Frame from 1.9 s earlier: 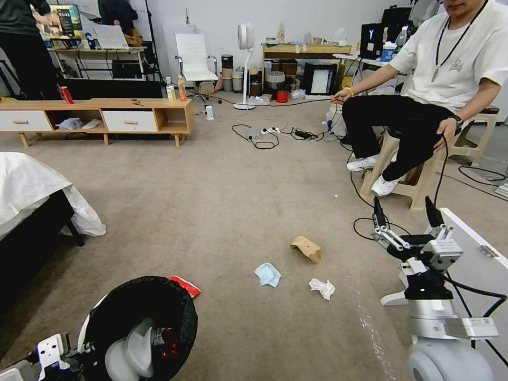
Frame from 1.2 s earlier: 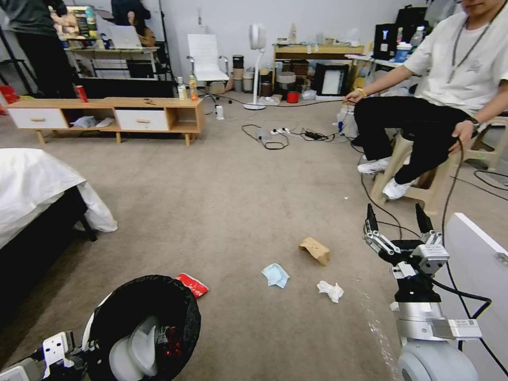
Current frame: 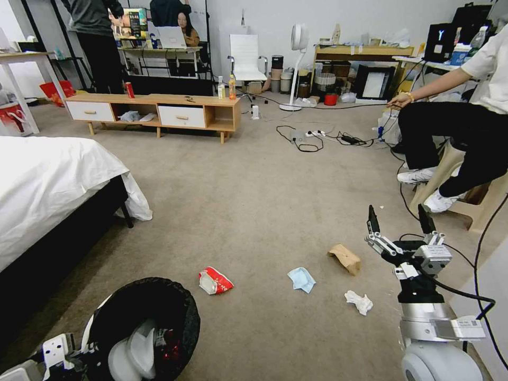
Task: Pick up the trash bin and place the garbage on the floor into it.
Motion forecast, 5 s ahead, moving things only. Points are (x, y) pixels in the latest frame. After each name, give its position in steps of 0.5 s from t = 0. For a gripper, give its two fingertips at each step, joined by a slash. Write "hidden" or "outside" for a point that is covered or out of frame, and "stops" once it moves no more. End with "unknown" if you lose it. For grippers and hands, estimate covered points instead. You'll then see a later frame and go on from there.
black-lined trash bin: (141, 335) (137, 335) (134, 335) (133, 335) (129, 336) (123, 335) (125, 336) (128, 335) (132, 335) stops
crumpled white tissue: (359, 302) (362, 308) (371, 330) (377, 343) stops
light blue face mask: (302, 279) (303, 285) (307, 303) (310, 314) stops
robot's left gripper: (97, 339)/(98, 338) (90, 340)/(91, 339) (87, 341)/(88, 340) (87, 341)/(88, 340) (83, 342)/(84, 341) (75, 342)/(76, 342) (77, 342)/(78, 341) (80, 340)/(81, 339) (86, 338)/(87, 338) (89, 341)/(90, 340) (87, 343)/(88, 343)
robot's right gripper: (419, 210)/(371, 210) (419, 211)/(371, 212) (417, 212)/(369, 213) (413, 212)/(366, 214) (414, 212)/(367, 214) (438, 209)/(390, 209) (439, 267)/(395, 264) (416, 309)/(381, 319) (424, 345)/(390, 355) (406, 351)/(374, 360) (403, 351)/(372, 358)

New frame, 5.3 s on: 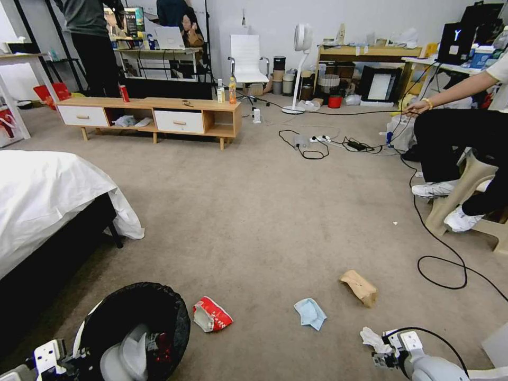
black-lined trash bin: (133, 339) (135, 341) (135, 341) (136, 342) (135, 344) (134, 344) (135, 344) (138, 342) (145, 335) (141, 320) (139, 316)
crumpled white tissue: (377, 343) (377, 343) (377, 343) (377, 343) (377, 343) (376, 343) (374, 341) (368, 329) (349, 280) (296, 233) (208, 231)
robot's left gripper: (87, 345)/(88, 344) (89, 346)/(90, 346) (89, 347)/(91, 346) (90, 347)/(91, 347) (89, 349)/(90, 349) (89, 349)/(90, 349) (89, 349)/(90, 348) (93, 348)/(94, 348) (98, 343)/(99, 343) (100, 325)/(101, 324) (94, 316)/(95, 315)
robot's right gripper: (404, 348)/(374, 355) (395, 332)/(369, 341) (401, 336)/(375, 346) (399, 337)/(373, 347) (400, 339)/(374, 349) (390, 341)/(371, 348) (379, 344)/(375, 346) (373, 342)/(373, 342) (362, 318)/(362, 318) (313, 246)/(313, 246) (194, 241)/(194, 241)

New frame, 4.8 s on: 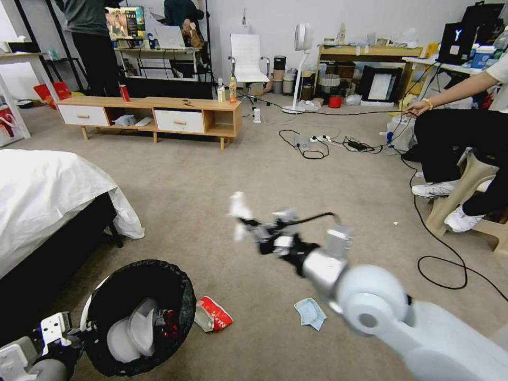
black-lined trash bin: (140, 317) (139, 314) (137, 311) (139, 311) (140, 312) (141, 314) (140, 316) (130, 321) (127, 326) (129, 328) (132, 330)
crumpled white tissue: (240, 214) (161, 256) (123, 291) (138, 292) (153, 294) (169, 316) (167, 318) (158, 323) (155, 329) (157, 332) (160, 333)
robot's left gripper: (95, 318)/(96, 317) (95, 313)/(96, 312) (93, 309)/(94, 309) (93, 309)/(94, 308) (95, 310)/(96, 310) (98, 313)/(99, 312) (95, 315)/(96, 315) (85, 321)/(86, 320) (81, 327)/(82, 327) (84, 330)/(85, 329) (88, 331)/(89, 331)
robot's right gripper: (242, 222)/(242, 222) (163, 262)/(163, 262) (127, 296)/(127, 297) (151, 304)/(151, 304) (165, 293)/(158, 297) (170, 278)/(141, 297) (198, 251)/(159, 272) (291, 216)/(258, 225) (340, 190)/(306, 197) (372, 244)/(338, 252) (351, 306)/(320, 313)

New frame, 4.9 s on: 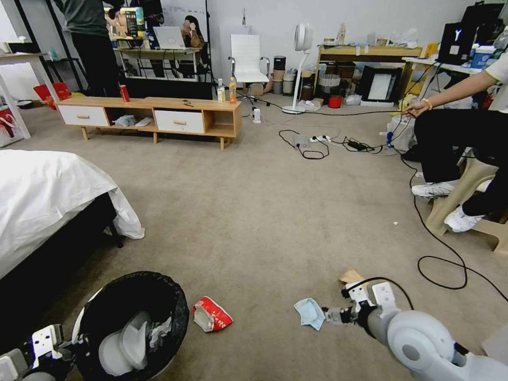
black-lined trash bin: (132, 329) (135, 333) (136, 335) (136, 337) (136, 339) (135, 341) (134, 343) stops
crumpled white tissue: (160, 333) (162, 337) (162, 339) (162, 341) (162, 343) (161, 345) (161, 347) stops
robot's left gripper: (87, 331)/(88, 330) (91, 333)/(92, 333) (92, 336)/(93, 336) (91, 339)/(92, 338) (92, 341)/(93, 340) (91, 343)/(92, 343) (90, 346)/(91, 345) stops
robot's right gripper: (355, 301)/(324, 309) (349, 319)/(320, 323) (350, 318)/(321, 320) (346, 320)/(319, 320) (334, 317)/(307, 318) (321, 316)/(296, 316) (323, 316)/(298, 316) (322, 313)/(297, 313) (320, 312)/(296, 312) (323, 313)/(299, 314) (312, 313)/(301, 314)

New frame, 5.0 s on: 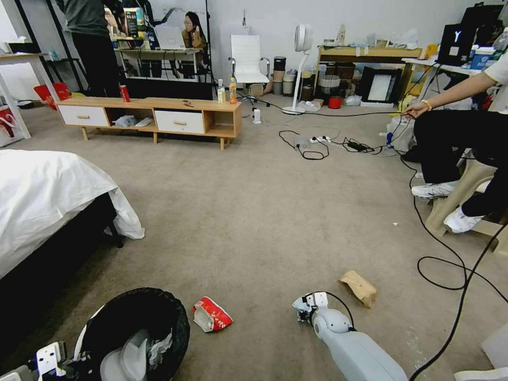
black-lined trash bin: (133, 345) (135, 343) (138, 339) (143, 330) (147, 325) stops
crumpled white tissue: (160, 349) (162, 347) (165, 343) (170, 333) (173, 327) stops
light blue face mask: (304, 309) (304, 303) (297, 286) (257, 236) (180, 242) (128, 279) (148, 286) (162, 291) (167, 295) (169, 317) (167, 322)
robot's left gripper: (89, 349)/(90, 348) (91, 348)/(92, 348) (95, 342)/(96, 341) (102, 332)/(103, 332) (104, 323)/(105, 323) (103, 318)/(104, 318) (103, 318)/(104, 318) (104, 320)/(105, 319) stops
robot's right gripper: (312, 313)/(301, 314) (306, 316)/(306, 316) (302, 291)/(302, 291) (263, 237)/(262, 237) (177, 240)/(177, 241) (129, 295)/(129, 295) (152, 297)/(152, 298) (166, 302)/(166, 302) (173, 304)/(171, 305) (180, 293)/(157, 306) (186, 279)/(149, 299)

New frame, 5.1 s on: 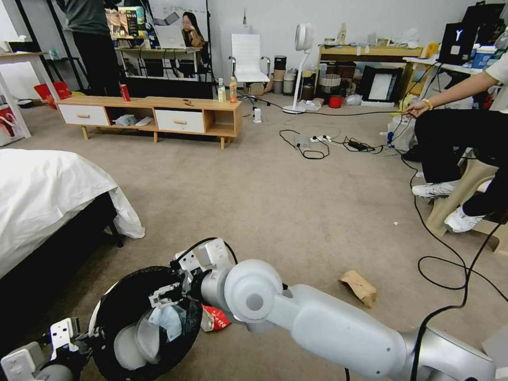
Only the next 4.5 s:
black-lined trash bin: (146, 325) (139, 327) (134, 330) stops
crumpled white tissue: (173, 326) (166, 330) (161, 334) stops
light blue face mask: (167, 321) (157, 325) (151, 329) stops
robot's left gripper: (103, 323)/(104, 323) (95, 327)/(96, 327) (88, 332)/(89, 332) (87, 336)/(88, 336) stops
robot's right gripper: (186, 275)/(148, 294) (229, 215)/(194, 220) (342, 138)/(304, 141) (400, 175)/(353, 180) (411, 214)/(361, 215) (414, 219)/(364, 219) stops

